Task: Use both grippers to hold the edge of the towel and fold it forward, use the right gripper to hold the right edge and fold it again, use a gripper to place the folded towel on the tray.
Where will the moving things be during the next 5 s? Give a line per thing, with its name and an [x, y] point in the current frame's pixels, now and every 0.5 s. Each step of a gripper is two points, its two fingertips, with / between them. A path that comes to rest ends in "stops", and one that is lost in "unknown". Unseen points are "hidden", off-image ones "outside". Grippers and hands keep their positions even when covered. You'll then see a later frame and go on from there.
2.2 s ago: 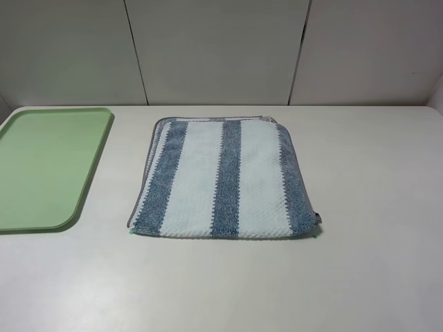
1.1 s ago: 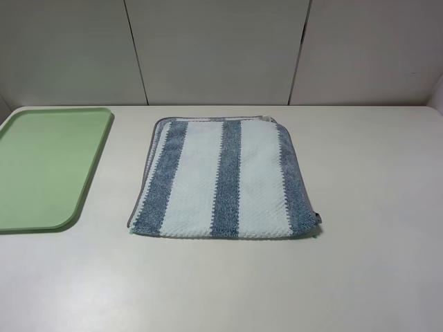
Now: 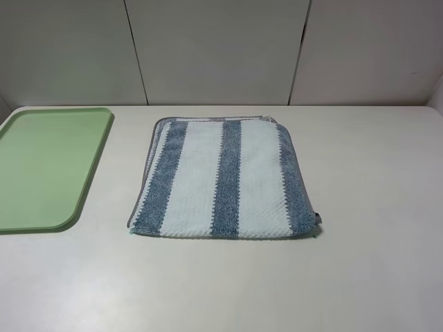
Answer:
left gripper: outside outside outside [59, 179]/[57, 176] [85, 195]/[84, 191] [107, 211]/[106, 206] [115, 222]/[116, 202] [122, 232]/[124, 195] [127, 241]/[132, 189] stops
right gripper: outside outside outside [369, 155]/[368, 152] [310, 190]/[311, 185] [283, 219]/[285, 204] [282, 229]/[284, 204] [284, 237]/[285, 201] [286, 243]/[287, 199] [289, 241]/[289, 197] [293, 239]/[292, 195]

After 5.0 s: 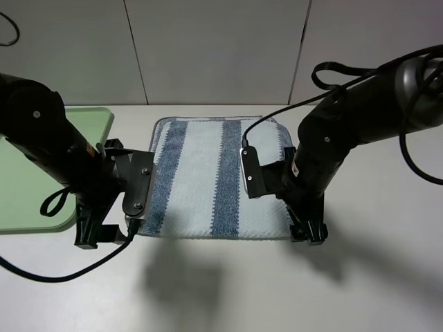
left gripper: [127, 239]/[132, 188] [129, 235]/[134, 186] [136, 228]/[139, 181] [145, 231]/[146, 185] [148, 241]/[151, 194] [148, 250]/[152, 202] [149, 242]/[152, 212] [151, 229]/[152, 222] [154, 221]/[154, 216] [148, 219]/[149, 214] [140, 219]/[140, 214]
right gripper: [293, 239]/[292, 195] [292, 250]/[291, 205] [291, 251]/[291, 206] [290, 252]/[290, 207] [289, 252]/[288, 207] [288, 252]/[287, 207] [284, 243]/[284, 215] [280, 231]/[280, 225] [278, 224]/[278, 218] [278, 219]/[278, 214] [278, 215]/[278, 210]

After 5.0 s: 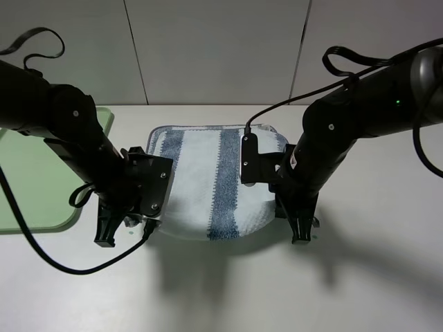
blue and white striped towel: [220, 183] [216, 188] [215, 195] [215, 204] [217, 208] [220, 204] [223, 202] [226, 204] [229, 207] [230, 213] [231, 216]
left gripper: [139, 219]/[140, 214] [127, 230]/[128, 224] [123, 235]/[124, 229] [116, 240]/[117, 234] [109, 237]/[109, 230] [113, 214]/[112, 207] [121, 201]/[121, 195] [129, 202]/[130, 196] [138, 202]/[138, 193] [149, 203]/[150, 179] [157, 202]/[157, 172]
right gripper: [278, 215]/[278, 210] [286, 218]/[286, 212] [296, 221]/[296, 215] [308, 224]/[308, 217] [314, 206]/[315, 200] [315, 184]/[316, 178] [310, 174]/[311, 168] [304, 170]/[305, 164] [300, 170]/[300, 160] [300, 183]/[300, 158] [299, 187]/[300, 156]

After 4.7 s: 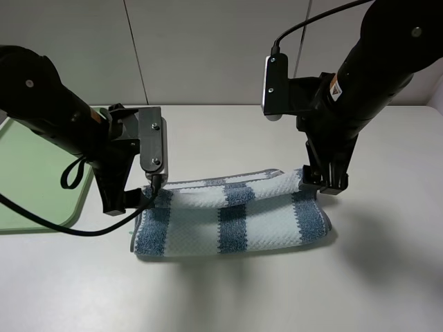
left gripper: [154, 204]/[155, 172] [159, 200]/[158, 172] [159, 187]/[155, 169] [142, 163]/[136, 153] [111, 153]/[106, 146] outside outside outside outside outside outside
right gripper: [300, 188]/[300, 156] [297, 185]/[300, 156] [292, 182]/[304, 156] [294, 184]/[317, 157] [295, 189]/[331, 162] [278, 193]/[327, 173] [260, 199]/[317, 186] [274, 195]/[325, 187] [280, 190]/[331, 180] [277, 199]/[330, 190] [256, 197]/[308, 189]

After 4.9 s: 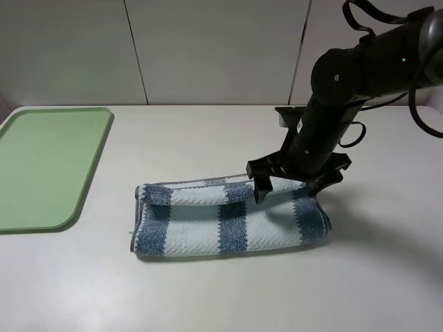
right gripper: [258, 203]/[311, 195] [247, 167]/[294, 157] [255, 178]/[303, 167] [258, 184]/[307, 173] [256, 181]/[305, 171] [255, 180]/[305, 171] [256, 181]/[305, 172] [258, 184]/[308, 175] [260, 191]/[308, 181] [267, 194]/[315, 185] [289, 200]/[338, 195]

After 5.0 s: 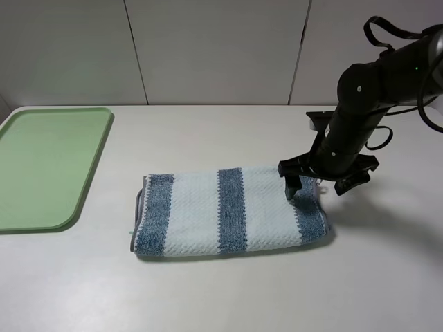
blue and white striped towel: [231, 212] [231, 212] [233, 211] [236, 210] [247, 209] [280, 206] [299, 205] [314, 201] [318, 196] [312, 199] [298, 203]
right gripper: [289, 200]/[338, 195] [287, 208]/[333, 204] [290, 209]/[318, 207] [296, 206]/[302, 205] [307, 203]/[313, 201] [341, 192]/[347, 190] [357, 186]/[363, 184] [368, 178]/[374, 176] [369, 167]/[376, 164] [352, 170]/[359, 168] [326, 171]/[332, 168]

